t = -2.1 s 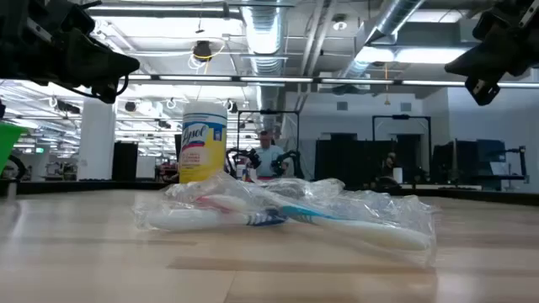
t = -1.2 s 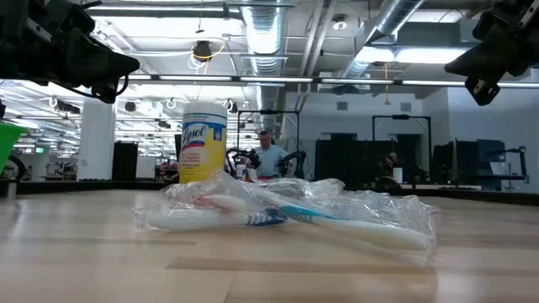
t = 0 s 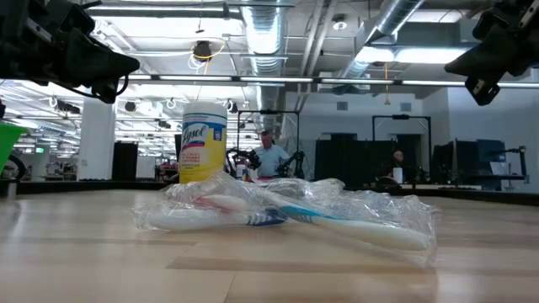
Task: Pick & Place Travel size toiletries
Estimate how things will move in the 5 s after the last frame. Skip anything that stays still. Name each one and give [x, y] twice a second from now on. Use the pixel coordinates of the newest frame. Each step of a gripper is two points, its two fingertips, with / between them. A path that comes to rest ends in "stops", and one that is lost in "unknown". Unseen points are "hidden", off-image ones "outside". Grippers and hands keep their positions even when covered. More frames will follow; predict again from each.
robot's left gripper: [140, 68]/[139, 67] [142, 25]/[141, 24] [157, 36]/[156, 35] [160, 53]/[160, 52] [154, 55]/[154, 54] [167, 26]/[167, 25] outside outside outside outside outside
robot's right gripper: [445, 70]/[445, 70] [445, 70]/[445, 70] [445, 70]/[445, 70] [435, 2]/[435, 2] outside outside outside outside [387, 13]/[387, 13] [377, 30]/[377, 30] [370, 32]/[370, 32]

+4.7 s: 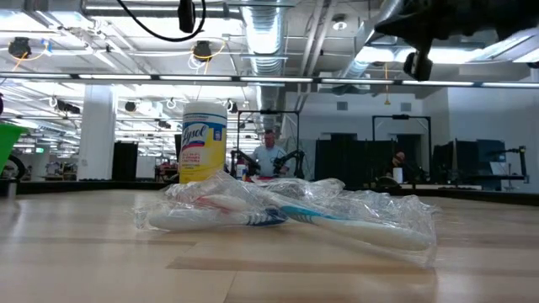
robot's left gripper: outside outside outside [281, 3]/[281, 3] [276, 36]/[283, 19] [274, 46]/[282, 31] [268, 80]/[276, 67] [269, 86]/[275, 74] [273, 79]/[278, 67] [270, 85]/[275, 73] [264, 98]/[269, 85]
robot's right gripper: [374, 29]/[374, 29] [368, 38]/[368, 38] [366, 43]/[366, 43] [378, 55]/[378, 55] [384, 60]/[383, 69] [365, 93]/[366, 101] [357, 105]/[359, 113] [353, 112]/[357, 119] [342, 139]/[348, 146] [341, 148]/[353, 161] [336, 156]/[348, 168]

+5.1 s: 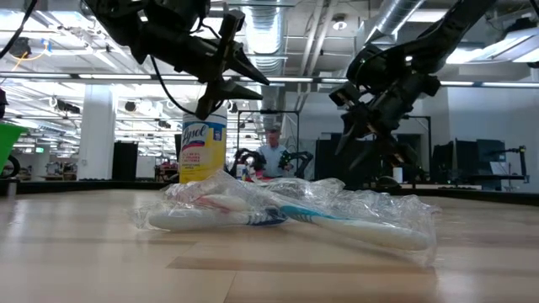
small clear bag of white toiletries: [318, 189] [318, 189] [318, 189] [318, 189] [316, 189] [316, 189] [316, 189] [316, 188] [318, 178] [323, 152] [326, 125]
robot's right gripper: [335, 156]/[348, 168] [335, 158]/[351, 172] [335, 168]/[350, 181] [329, 172]/[345, 186] [315, 176]/[331, 191] [319, 180]/[327, 188] [322, 183]/[324, 185] [323, 183]/[324, 183] [320, 167]/[320, 167] [318, 129]/[318, 129] [321, 95]/[321, 95]

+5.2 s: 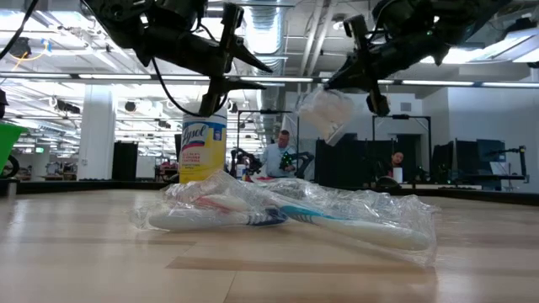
small clear bag of white toiletries: [327, 114] [335, 88] [342, 51] [347, 27] [349, 12] hidden hidden hidden hidden hidden hidden
robot's left gripper: [268, 87]/[272, 72] [270, 83]/[275, 70] [274, 72]/[279, 58] [281, 39]/[283, 22] [283, 13]/outside outside outside outside outside outside outside
robot's right gripper: [323, 86]/[323, 86] [330, 60]/[330, 60] [343, 20]/[343, 20] outside outside outside outside outside outside outside outside

